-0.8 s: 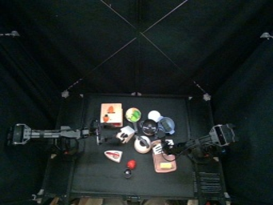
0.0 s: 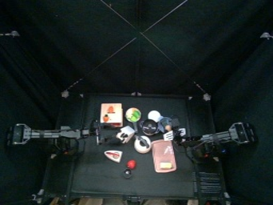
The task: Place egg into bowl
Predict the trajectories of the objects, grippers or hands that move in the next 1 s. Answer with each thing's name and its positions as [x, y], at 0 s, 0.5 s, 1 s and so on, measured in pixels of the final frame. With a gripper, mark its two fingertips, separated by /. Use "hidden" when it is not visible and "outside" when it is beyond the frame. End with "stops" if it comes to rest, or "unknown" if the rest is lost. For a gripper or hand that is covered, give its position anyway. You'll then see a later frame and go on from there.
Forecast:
robot's right gripper: [164, 129]/[171, 127] [166, 124]/[173, 122] [165, 124]/[173, 122]

